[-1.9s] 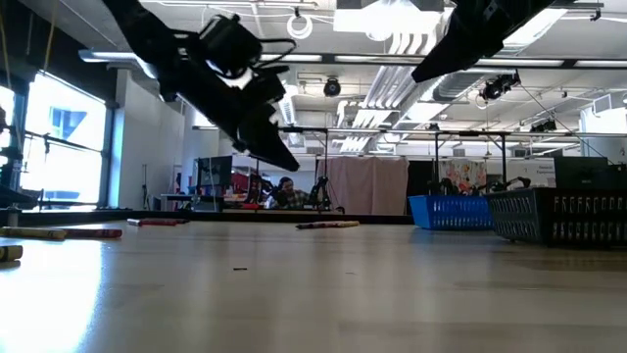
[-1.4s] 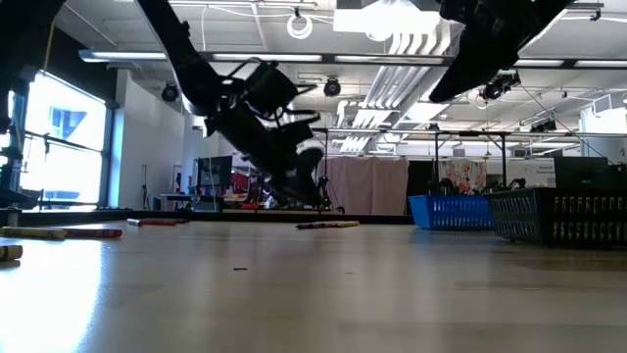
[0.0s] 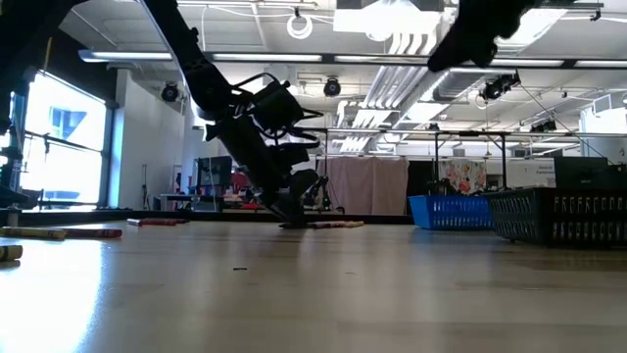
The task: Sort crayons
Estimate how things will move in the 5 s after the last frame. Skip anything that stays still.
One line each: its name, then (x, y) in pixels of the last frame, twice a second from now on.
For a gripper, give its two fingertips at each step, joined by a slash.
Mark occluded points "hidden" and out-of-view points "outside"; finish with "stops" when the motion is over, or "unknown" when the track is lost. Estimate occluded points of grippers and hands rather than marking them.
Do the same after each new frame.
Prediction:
dark blue crayon: (297, 226) (326, 177) (368, 127) (379, 109) (388, 96) (393, 92) hidden hidden hidden hidden hidden
robot's left gripper: (297, 229)/(297, 229) (333, 168)/(333, 168) (370, 127)/(370, 127) (381, 105)/(381, 105) (391, 85)/(391, 85) (388, 87)/(388, 87) (374, 124)/(374, 124) (345, 155)/(345, 155) (298, 140)/(298, 140) (272, 148)/(272, 148) (274, 145)/(274, 145)
robot's right gripper: (430, 67)/(429, 70) (471, 70)/(471, 74) (449, 86)/(452, 89) (409, 76)/(418, 87) (392, 63)/(402, 78) (390, 61)/(400, 75) (423, 74)/(429, 86) (478, 148)/(490, 153) (527, 185)/(543, 188) (555, 209)/(537, 211) (546, 232)/(526, 233)

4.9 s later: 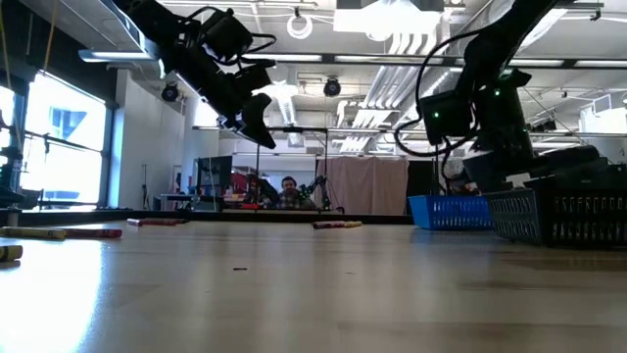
dark blue crayon: hidden hidden hidden (457, 175) (541, 149) hidden hidden hidden hidden hidden hidden
robot's left gripper: (274, 145)/(274, 145) (275, 144)/(275, 144) (275, 144)/(275, 144) (275, 144)/(275, 144) (274, 145)/(274, 145) (279, 140)/(279, 140) (282, 135)/(282, 135) (285, 138)/(285, 138) (314, 134)/(315, 134) (334, 146)/(336, 146) (315, 185)/(322, 185)
robot's right gripper: (543, 228)/(521, 230) (535, 234)/(518, 234) (528, 236)/(517, 236) (489, 218)/(489, 218) (497, 139)/(497, 139) outside outside outside outside (555, 120)/(547, 129) (436, 116)/(439, 117)

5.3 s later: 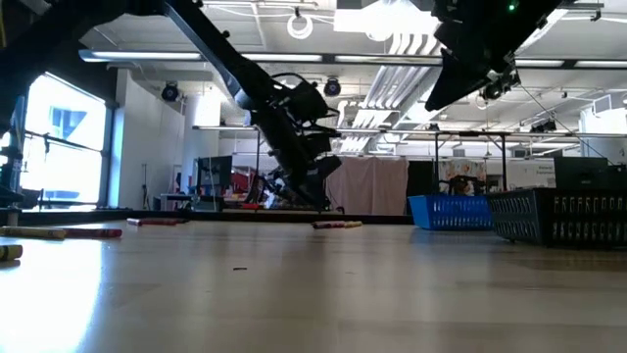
robot's left gripper: (319, 204)/(324, 205) (311, 213)/(315, 213) (310, 215)/(312, 215) (306, 214)/(308, 215) (313, 205)/(315, 205) (314, 204)/(317, 204) (321, 194)/(325, 194) (318, 206)/(322, 205) (319, 214)/(322, 213) (329, 212)/(332, 209) (321, 214)/(325, 211)
robot's right gripper: (428, 109)/(432, 109) (429, 117)/(433, 116) (429, 122)/(432, 121) (427, 125)/(431, 124) (442, 135)/(445, 133) (448, 137)/(450, 135) (448, 137)/(450, 135) (447, 137)/(450, 135) (449, 142)/(452, 140) (455, 146)/(457, 146) (453, 145)/(455, 146)

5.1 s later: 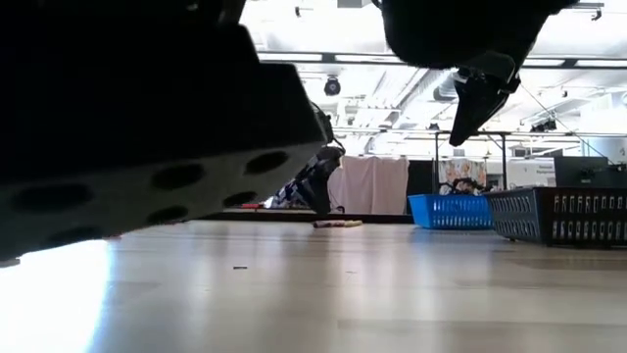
purple crayon: (328, 226) (328, 226) (328, 226) (328, 226) (328, 226) (328, 226) (329, 226) (330, 226) (331, 226) (342, 203) (397, 164)
pink crayon: (340, 225) (340, 225) (340, 225) (340, 225) (340, 225) (343, 225) (350, 225) (357, 225) (372, 225) (388, 224) (398, 224)
yellow-orange crayon: (351, 224) (351, 224) (351, 224) (351, 224) (351, 224) (353, 224) (360, 224) (366, 224) (382, 225) (401, 224) (405, 224)
robot's left gripper: (321, 214)/(325, 212) (321, 215)/(325, 211) (312, 217)/(315, 214) (286, 222)/(289, 219) (258, 211)/(261, 209) (319, 192)/(322, 189) (319, 211)/(324, 210) (320, 227)/(326, 225) (315, 232)/(320, 232) (323, 217)/(323, 217) (379, 168)/(379, 168)

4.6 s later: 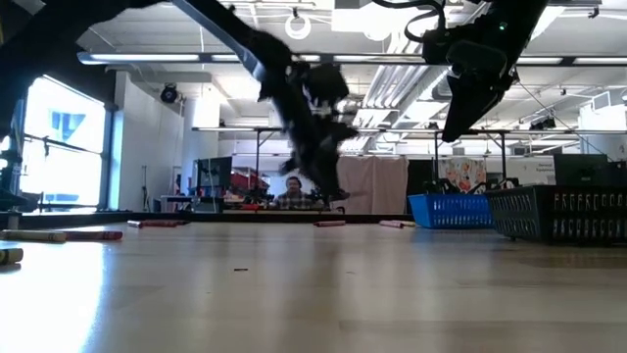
purple crayon: (346, 195) (409, 156) (407, 159) (404, 161) (394, 166) (381, 172) (412, 128) (423, 105) (433, 91) (442, 80) (444, 74)
robot's left gripper: (338, 195)/(338, 195) (384, 165)/(384, 165) (390, 162)/(390, 162) (379, 169)/(379, 169) (372, 172)/(372, 172) (363, 175)/(363, 175) (408, 129)/(408, 129) (413, 115)/(413, 115) (425, 104)/(425, 104) (437, 86)/(437, 86) (438, 84)/(438, 84)
robot's right gripper: (446, 142)/(448, 143) (446, 142)/(448, 143) (406, 120)/(410, 123) (424, 131)/(426, 130) (422, 131)/(424, 133) (482, 64)/(487, 67) (446, 73)/(448, 81) (446, 70)/(450, 81) (445, 67)/(453, 85) (445, 70)/(454, 88) (433, 69)/(438, 80)

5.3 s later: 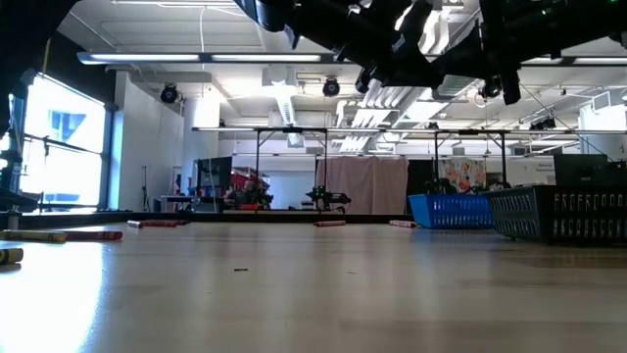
purple crayon: (443, 74) (481, 78) hidden hidden hidden hidden hidden hidden hidden hidden hidden
robot's left gripper: (438, 83)/(439, 82) (421, 112)/(428, 110) (374, 150)/(380, 151) (365, 156)/(370, 157) (348, 166)/(351, 168) (273, 202)/(274, 205) (287, 160)/(290, 158) (293, 136)/(296, 134) (257, 98)/(261, 97) (230, 75)/(234, 73) (228, 76)/(231, 75)
robot's right gripper: (432, 67)/(433, 68) (477, 81)/(478, 82) outside outside outside (587, 68)/(577, 81) (432, 156)/(432, 158) (378, 179)/(371, 174) (341, 209)/(334, 203) (326, 217)/(320, 214) (332, 225)/(326, 223)

